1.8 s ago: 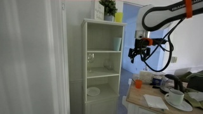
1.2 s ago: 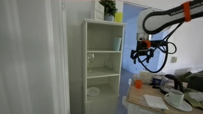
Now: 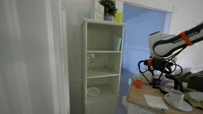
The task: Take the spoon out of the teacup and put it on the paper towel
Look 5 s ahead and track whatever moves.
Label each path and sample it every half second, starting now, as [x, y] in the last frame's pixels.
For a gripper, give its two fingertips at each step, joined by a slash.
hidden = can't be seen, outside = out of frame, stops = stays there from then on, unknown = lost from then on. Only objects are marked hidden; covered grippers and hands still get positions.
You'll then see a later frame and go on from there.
gripper: [166, 77]/[153, 75] [174, 81]/[161, 78] [174, 82]/[162, 78] [175, 85]/[163, 81] [175, 91]/[164, 87] [175, 91]/[165, 87] [174, 92]/[164, 88] [172, 92]/[166, 89] [171, 91]/[166, 89] [170, 91]/[167, 90] [169, 90]/[169, 90]

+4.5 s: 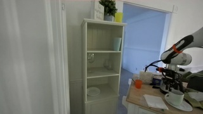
metal spoon: [173, 95] [173, 95] [174, 93] [174, 89] [173, 84] [171, 82] [167, 84] [164, 87] [162, 89] [161, 89] [158, 90]
gripper: [170, 91]/[167, 90] [169, 90]/[169, 90] [170, 90]/[170, 89] [172, 86]/[171, 86] [170, 80]/[170, 80] [168, 77]/[168, 77] [162, 75]/[162, 75] [160, 81]/[159, 81] [158, 85]/[158, 85] [158, 85]/[158, 85] [154, 85]/[153, 85]

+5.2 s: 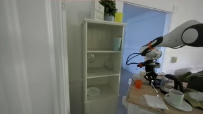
metal spoon: [156, 91] [154, 93] [152, 95] [152, 96] [153, 97] [153, 98] [153, 99] stops
gripper: [152, 85]/[151, 85] [149, 87]/[149, 87] [148, 89]/[148, 89] [147, 90]/[147, 90] [148, 91]/[146, 91] [149, 92]/[146, 93] [150, 91]/[144, 93] [149, 91]/[143, 93] [148, 91]/[142, 92] [147, 87]/[141, 88] [149, 85]/[142, 85]

